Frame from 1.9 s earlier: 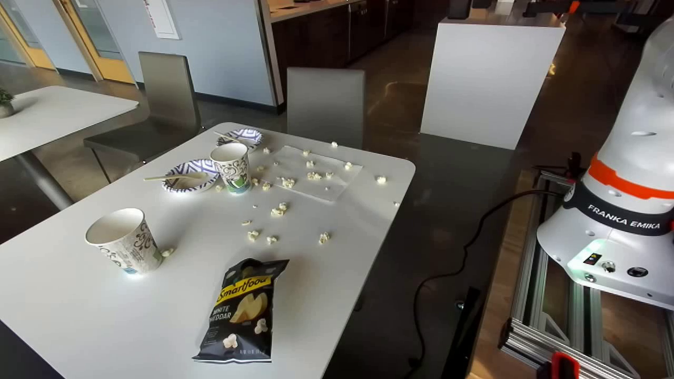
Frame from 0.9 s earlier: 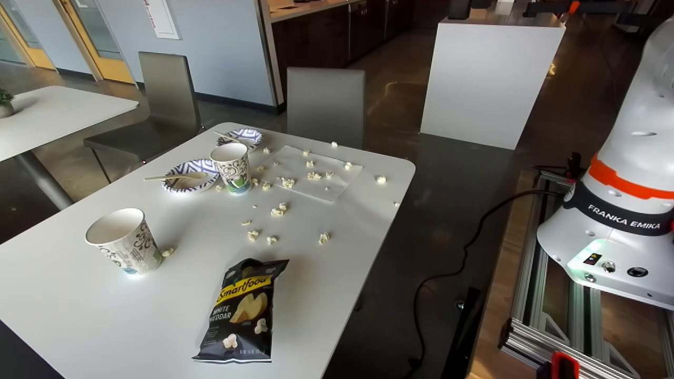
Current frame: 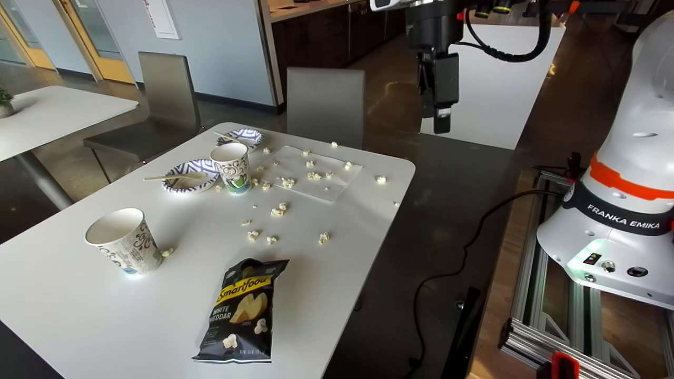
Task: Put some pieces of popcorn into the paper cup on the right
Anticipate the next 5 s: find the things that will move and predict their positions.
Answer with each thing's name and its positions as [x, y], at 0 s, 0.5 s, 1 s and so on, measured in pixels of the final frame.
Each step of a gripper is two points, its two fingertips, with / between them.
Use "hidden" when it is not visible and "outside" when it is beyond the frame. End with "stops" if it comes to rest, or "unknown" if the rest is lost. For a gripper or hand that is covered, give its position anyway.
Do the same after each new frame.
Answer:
gripper: [429, 116]/[442, 130] [394, 152]/[392, 172] [374, 168]/[364, 190] [369, 169]/[358, 192] [345, 189]/[331, 215] [331, 214]/[322, 230] [324, 229]/[315, 246] [319, 232]/[312, 244] [322, 233]/[313, 250] [322, 237]/[315, 251] [322, 240]/[316, 250]

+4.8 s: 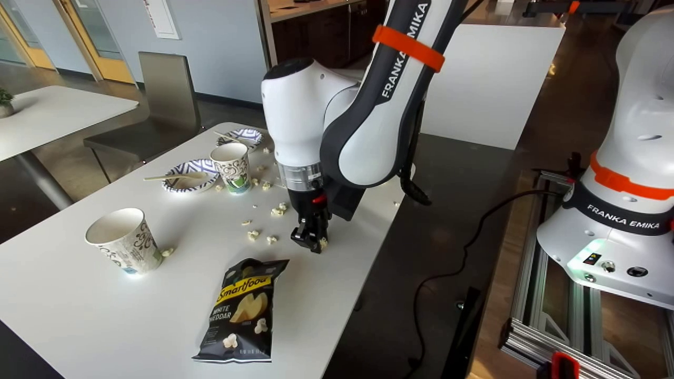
popcorn piece: [322, 242] [322, 243] [323, 244] [322, 244] [307, 227] [275, 186] [243, 145] [228, 138] [218, 146] [216, 156] hidden
gripper: [322, 239]/[316, 250] [322, 240]/[317, 250] [322, 241]/[318, 250] [321, 243]/[318, 250] [313, 236]/[311, 241] [291, 196]/[290, 198] [254, 143]/[253, 146] [229, 128]/[228, 130] [222, 143]/[220, 145] [226, 147]/[212, 162] [223, 154]/[201, 175]

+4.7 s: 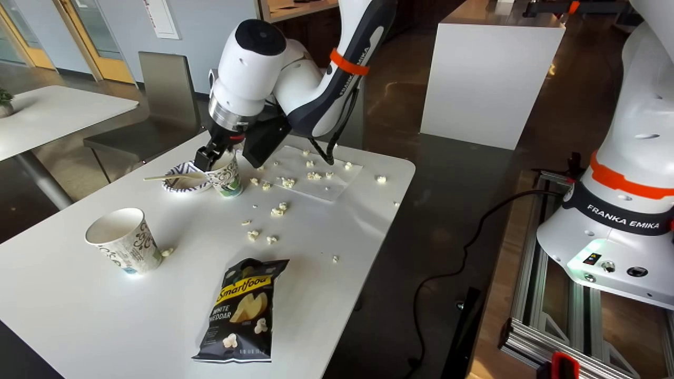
patterned paper cup: [224, 172] [234, 170] [238, 171] stops
gripper: [224, 150]/[205, 170] [222, 156]/[199, 178] [221, 158]/[198, 180] [227, 158]/[203, 179] [237, 146]/[208, 170] [290, 169]/[261, 196] [342, 206]/[319, 236] [351, 223]/[335, 250] [344, 239]/[331, 262] [335, 254]/[330, 264] [333, 257]/[330, 263]

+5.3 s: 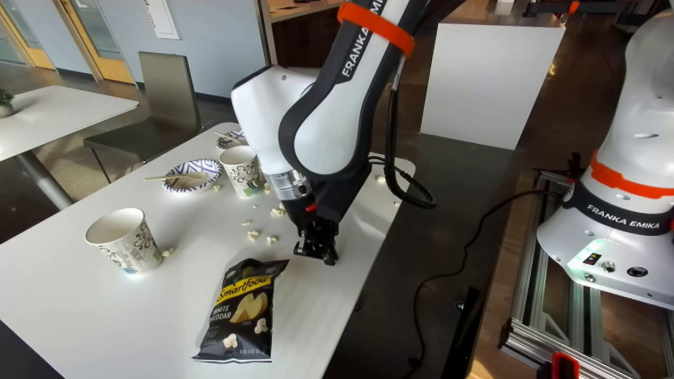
gripper: [333, 258]/[330, 262] [332, 261]/[331, 264] [331, 261]/[329, 264] [316, 250]/[316, 251] [309, 240]/[308, 241] [321, 249]/[317, 257] [324, 257]/[320, 264] [327, 257]/[322, 267] [333, 260]/[330, 266] stops

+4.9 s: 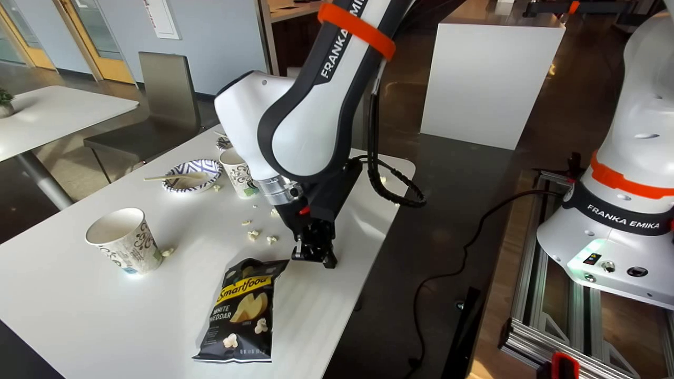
gripper: [332, 262]/[331, 264] [331, 263]/[331, 264] [314, 257]/[313, 258] [270, 200]/[270, 201] [240, 127]/[239, 128] [251, 117]/[250, 117] [247, 128]/[238, 137] [248, 123]/[227, 144] [258, 125]/[235, 145] [271, 131]/[246, 145] [278, 136]/[252, 145]

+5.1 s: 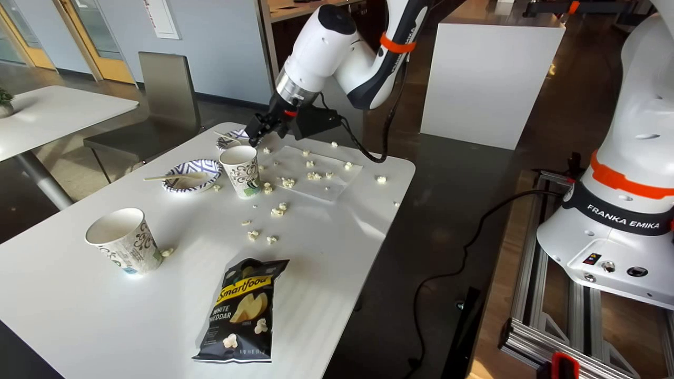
gripper: [278, 136]/[252, 145] [285, 139]/[258, 142] [287, 141]/[259, 138] [294, 147]/[265, 145] [305, 157]/[274, 155] [301, 159]/[268, 154] [295, 140]/[261, 131] [295, 145]/[263, 135] [281, 160]/[249, 150] [276, 171]/[244, 161] [290, 176]/[258, 169]

